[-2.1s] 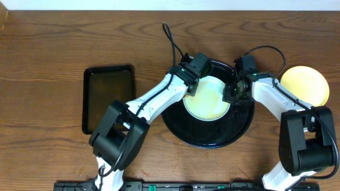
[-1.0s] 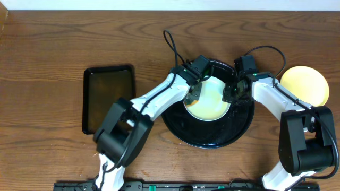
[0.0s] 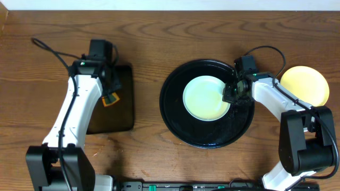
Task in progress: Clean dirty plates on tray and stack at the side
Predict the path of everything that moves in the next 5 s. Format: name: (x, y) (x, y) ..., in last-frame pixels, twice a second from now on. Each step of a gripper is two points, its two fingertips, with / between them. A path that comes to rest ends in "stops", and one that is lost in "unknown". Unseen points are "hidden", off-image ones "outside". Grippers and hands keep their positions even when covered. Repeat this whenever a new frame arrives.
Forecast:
robot's left gripper: (105, 90)/(106, 90) (105, 95)/(110, 95) (134, 84)/(146, 87) (177, 93)/(187, 98) (183, 100)/(184, 100) (183, 98)/(183, 98) (182, 98)/(183, 98) (182, 96)/(189, 101) (164, 87)/(176, 93) (128, 86)/(141, 89) (123, 87)/(136, 88)
robot's right gripper: (229, 99)/(229, 99) (229, 99)/(229, 99) (228, 98)/(228, 98) (226, 98)/(226, 98) (225, 98)/(225, 98) (222, 102)/(226, 102) (217, 98)/(218, 98) (217, 99)/(218, 99) (221, 97)/(222, 97) (223, 88)/(224, 89) (219, 88)/(220, 88)

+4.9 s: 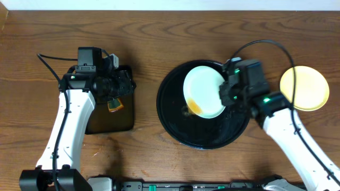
pale green plate: (205, 92) (199, 99) (195, 105) (205, 99) (209, 96) (208, 96) (208, 97) (211, 93) (234, 77) (284, 75) (307, 89)
robot's right gripper: (222, 87)/(224, 86) (213, 90)/(214, 89) (214, 87)/(214, 87) (223, 80)/(223, 80) (216, 79)/(216, 79) (211, 79)/(211, 79) (210, 79)/(210, 79) (210, 79)/(210, 79) (248, 69)/(248, 69) (323, 85)/(323, 85) (327, 94)/(331, 101)

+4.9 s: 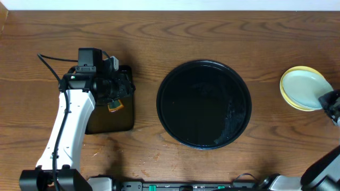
robot's left gripper: (122, 89)/(135, 91) (122, 89)/(135, 91) (139, 92)/(152, 97) (148, 100)/(159, 106) (149, 100)/(160, 105) (141, 98)/(152, 103) (98, 88)/(124, 95) (94, 88)/(122, 94) stops
robot's right gripper: (331, 103)/(331, 103) (310, 66)/(318, 75) (250, 90)/(259, 93) (245, 102)/(255, 104) (241, 100)/(250, 101) (245, 93)/(256, 94) (245, 89)/(273, 79) (246, 99)/(275, 86) (237, 122)/(266, 106) (231, 118)/(259, 105) (231, 118)/(259, 105)

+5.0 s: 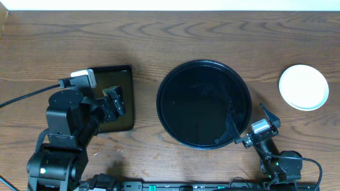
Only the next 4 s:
robot's left gripper: (94, 88)/(122, 94) (94, 88)/(122, 94) (84, 85)/(113, 88) (81, 105)/(108, 103) (89, 109)/(114, 108) stops

